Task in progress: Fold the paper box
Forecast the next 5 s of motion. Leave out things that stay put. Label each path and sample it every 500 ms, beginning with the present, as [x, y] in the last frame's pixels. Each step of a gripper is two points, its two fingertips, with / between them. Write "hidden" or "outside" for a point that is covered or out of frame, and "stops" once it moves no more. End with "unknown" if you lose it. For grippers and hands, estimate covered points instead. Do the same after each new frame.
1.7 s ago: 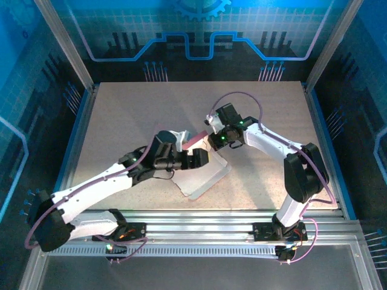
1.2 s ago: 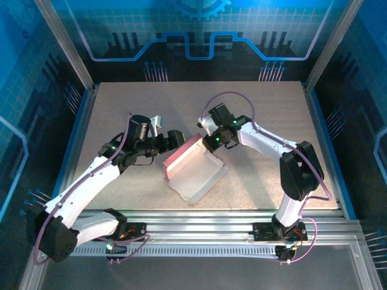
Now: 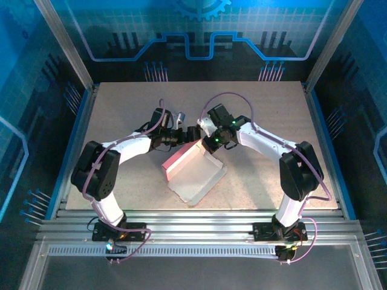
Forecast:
robot's right gripper: [205, 146]/[206, 146] [205, 146]/[206, 146] [204, 149]/[206, 147] [204, 147]/[215, 140] [213, 141]/[223, 136] [208, 145]/[214, 141] [201, 149]/[205, 145] [198, 148]/[203, 144] [204, 148]/[208, 144] [208, 152]/[211, 149] [199, 145]/[201, 143]

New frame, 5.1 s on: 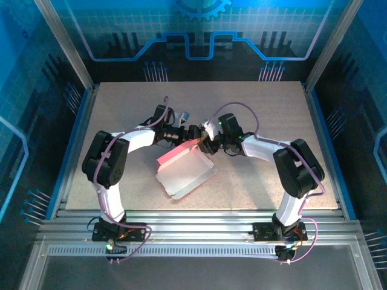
pink paper box: [185, 169] [183, 168] [179, 167] [182, 167] [184, 166] [184, 166] [185, 168] [185, 171] [186, 172] [191, 173] [197, 170]
robot's left gripper: [191, 140]/[203, 136] [191, 139]/[200, 133] [192, 139]/[199, 132] [191, 140]/[198, 132] [191, 139]/[197, 132] [189, 139]/[198, 132] [189, 135]/[201, 130] [188, 132]/[202, 136] [189, 139]/[200, 145] [192, 142]/[198, 145] [187, 140]/[192, 139]
robot's right gripper: [198, 146]/[200, 144] [193, 144]/[195, 142] [187, 145]/[191, 142] [187, 142]/[190, 140] [190, 138]/[191, 138] [188, 141]/[192, 138] [196, 158]/[204, 151] [202, 167]/[216, 155] [221, 163]/[235, 156] [222, 165]/[236, 159] [224, 161]/[239, 158]

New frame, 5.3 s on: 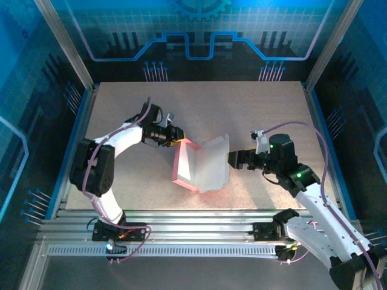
pink paper box: [202, 164] [208, 157] [209, 153] [207, 155] [205, 154] [199, 162] [193, 170] [192, 172] [195, 173] stops
robot's left gripper: [181, 141]/[185, 139] [181, 141]/[183, 138] [181, 140]/[183, 137] [180, 143]/[182, 140] [172, 142]/[180, 137] [170, 134]/[180, 135] [172, 134]/[181, 138] [176, 139]/[181, 142] [180, 144]/[182, 146] [183, 147]/[185, 149] [182, 149]/[185, 151]
robot's right gripper: [229, 155]/[244, 152] [228, 151]/[240, 150] [225, 151]/[232, 150] [226, 150]/[228, 150] [225, 146]/[225, 146] [214, 152]/[215, 152] [212, 155]/[212, 155] [210, 156]/[211, 156] [212, 157]/[212, 156] stops

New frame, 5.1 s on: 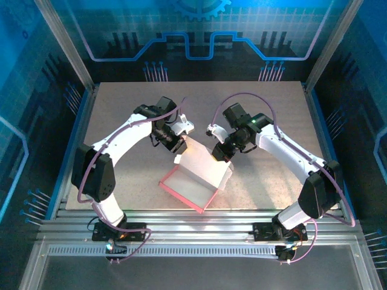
pink paper box: [197, 175] [197, 175] [197, 173] [199, 170] [200, 167] [201, 166] [201, 166] [201, 165] [202, 164] [204, 164] [207, 153]
robot's left gripper: [182, 149]/[185, 152] [182, 150]/[185, 153] [180, 148]/[183, 151] [181, 149]/[183, 150] [182, 146]/[182, 146] [182, 144]/[182, 145] [182, 144]/[182, 144] [182, 144]/[182, 144] [182, 145]/[183, 146] [183, 145]/[184, 146] [185, 136]/[186, 136]
robot's right gripper: [214, 157]/[214, 157] [214, 157]/[214, 157] [214, 157]/[214, 157] [214, 157]/[214, 156] [211, 151]/[215, 147] [222, 153]/[232, 147] [230, 159]/[237, 157] [232, 161]/[234, 160] [230, 159]/[232, 159] [232, 156]/[232, 156] [234, 141]/[234, 141]

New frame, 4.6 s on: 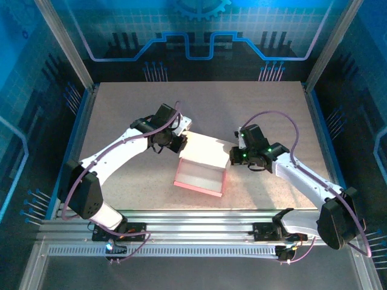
pink paper box: [204, 163] [208, 150] [206, 149] [207, 153] [207, 155] [207, 157] [208, 161] stops
robot's left gripper: [183, 144]/[184, 145] [185, 135]/[186, 135] [184, 133]/[184, 133] [184, 138]/[185, 138] [184, 140]/[185, 140] [185, 142]/[185, 142] [185, 148]/[185, 148] [186, 154]/[187, 154] [187, 163]/[188, 163] [182, 167]/[189, 169] [171, 159]/[184, 160]
robot's right gripper: [232, 155]/[232, 155] [233, 138]/[234, 138] [230, 135]/[230, 135] [229, 140]/[230, 140] [229, 141]/[230, 141] [229, 142]/[230, 142] [229, 147]/[231, 147] [231, 153]/[234, 153] [229, 160]/[233, 160] [227, 167]/[238, 167] [226, 162]/[244, 159]

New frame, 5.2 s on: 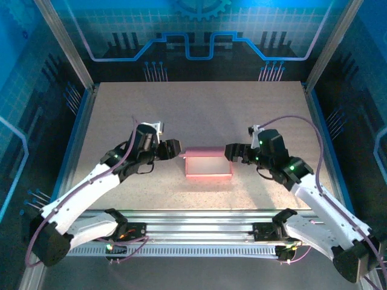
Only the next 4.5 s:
robot's left gripper: [167, 147]/[179, 146] [178, 158]/[188, 155] [184, 156]/[192, 154] [185, 157]/[192, 154] [176, 159]/[186, 156] [182, 156]/[192, 153] [186, 158]/[195, 155] [188, 160]/[193, 158] [187, 169]/[193, 167] [179, 174]/[190, 171]
robot's right gripper: [227, 148]/[246, 149] [221, 154]/[238, 157] [220, 155]/[233, 159] [221, 155]/[232, 158] [229, 159]/[243, 162] [225, 150]/[237, 154] [223, 152]/[232, 155] [224, 155]/[232, 158] [224, 161]/[232, 163] [224, 162]/[234, 164]

